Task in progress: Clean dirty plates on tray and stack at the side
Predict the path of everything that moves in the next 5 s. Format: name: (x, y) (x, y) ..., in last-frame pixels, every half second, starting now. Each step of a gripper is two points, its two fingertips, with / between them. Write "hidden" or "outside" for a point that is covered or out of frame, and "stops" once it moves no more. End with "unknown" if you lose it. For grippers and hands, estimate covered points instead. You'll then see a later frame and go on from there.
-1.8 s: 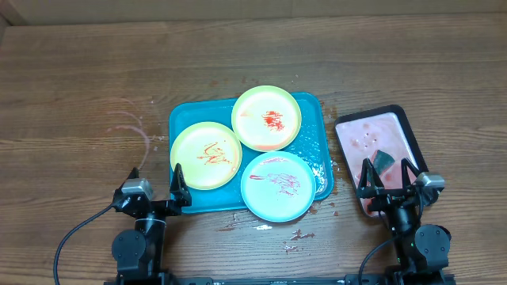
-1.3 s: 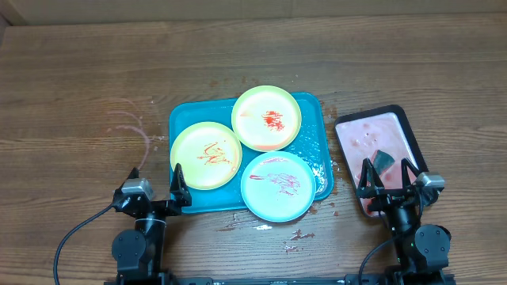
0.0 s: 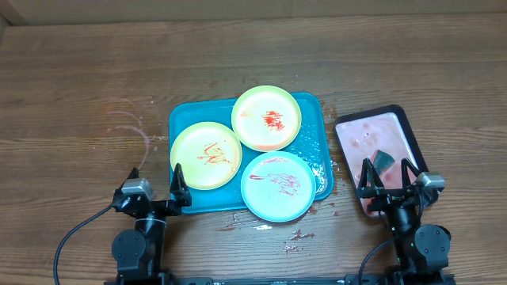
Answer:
robot's left gripper: (138, 169)/(178, 165) (138, 169)/(178, 165) (138, 169)/(178, 165) (138, 169)/(178, 165) (138, 169)/(178, 165) (147, 166)/(187, 167) (126, 168)/(169, 158) (164, 152)/(199, 146) (166, 160)/(196, 155) (174, 163)/(192, 159) (179, 165)/(192, 162)
robot's right gripper: (366, 160)/(402, 160) (366, 160)/(403, 159) (356, 167)/(392, 160) (346, 152)/(383, 153) (335, 167)/(373, 178) (336, 170)/(374, 179) (336, 170)/(374, 180) (335, 170)/(373, 180) (334, 166)/(371, 175) (334, 163)/(370, 172) (332, 161)/(368, 171)

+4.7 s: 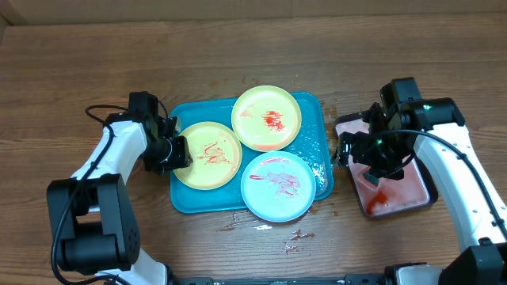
yellow plate with red streaks: (206, 155) (206, 155) (206, 155) (206, 155) (210, 157) (219, 136) stops
yellow plate with red blotch: (266, 118) (266, 118) (266, 118) (266, 118) (269, 117) (291, 99) (286, 101) stops
robot's left gripper: (179, 166)/(191, 163) (176, 161)/(191, 157) (166, 142)/(184, 137) (162, 141)/(180, 136) (177, 147)/(191, 144) (186, 143)/(186, 143) stops
robot's right gripper: (333, 162)/(369, 172) (332, 159)/(368, 168) (332, 159)/(368, 168) (333, 169)/(369, 181) (330, 168)/(366, 182) (330, 167)/(365, 180) (328, 158)/(363, 170) (328, 155)/(362, 166) (368, 147)/(379, 154) (375, 166)/(383, 172) (373, 160)/(387, 169)

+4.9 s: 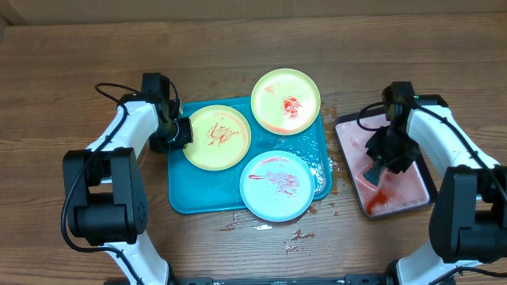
robot's right gripper: (376, 161)/(388, 169) (370, 175)/(379, 181) (371, 175)/(374, 177) (369, 163)/(380, 168) (371, 168)/(377, 171) (378, 162)/(378, 162) (421, 136)/(421, 136) (435, 135)/(435, 135) stops

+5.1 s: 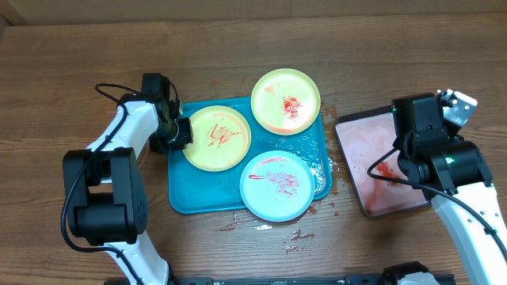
pink and green sponge: hidden hidden hidden hidden (299, 142) (216, 146) (212, 146) (228, 150) (224, 146) (215, 140) (229, 126)
robot's right gripper: (434, 135)/(434, 135) (434, 135)/(434, 135) (432, 135)/(433, 135) (362, 145)/(362, 145) (312, 140)/(312, 140) (221, 148)/(221, 148) (217, 148)/(217, 148) (235, 154)/(235, 154) (241, 142)/(241, 142) (212, 165)/(213, 165) (233, 128)/(233, 128)

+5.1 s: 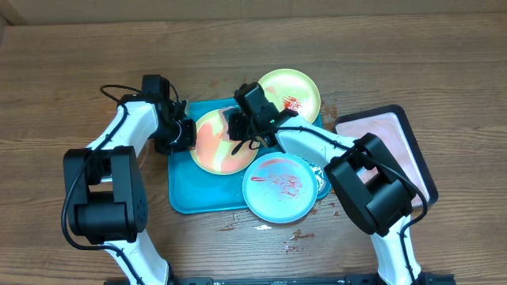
pink and green sponge: (232, 123) (237, 140) (216, 141) (229, 131) (240, 138) (229, 143) (209, 139) (226, 132) (235, 133) (232, 146) (226, 153)
robot's right gripper: (236, 127)/(236, 127) (237, 148)/(237, 148) (218, 143)/(218, 143) (238, 129)/(238, 129) (251, 146)/(251, 146) (221, 159)/(221, 159) (214, 140)/(215, 140) (236, 123)/(236, 123) (252, 138)/(252, 138) (238, 151)/(238, 151) (227, 160)/(227, 160)

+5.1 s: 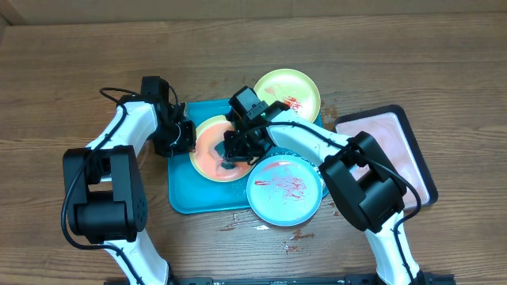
yellow plate with red streaks: (224, 148) (226, 147) (226, 147) (226, 147) (221, 135) (230, 129) (251, 129) (291, 124) (349, 117) (367, 127) (378, 133)
pink and green sponge: (225, 154) (244, 135) hidden (342, 125) (384, 126) (384, 126) (412, 112) (441, 109) (456, 120) (458, 109) (459, 103)
robot's left gripper: (193, 150)/(194, 150) (193, 151)/(195, 150) (194, 151)/(194, 151) (194, 151)/(194, 151) (188, 140)/(188, 139) (188, 134)/(188, 134) (213, 130)/(213, 130) (257, 107)/(258, 107) (314, 104)/(315, 104) (345, 113)/(345, 113) (351, 110)/(351, 110)
robot's right gripper: (229, 158)/(229, 158) (249, 122)/(249, 122) (299, 123)/(299, 123) (355, 121)/(355, 121) (394, 132)/(394, 132) (385, 126)/(385, 126) (408, 107)/(409, 107) (459, 130)/(459, 130) (455, 132)/(456, 133) (454, 132)/(454, 132) (501, 98)/(501, 98)

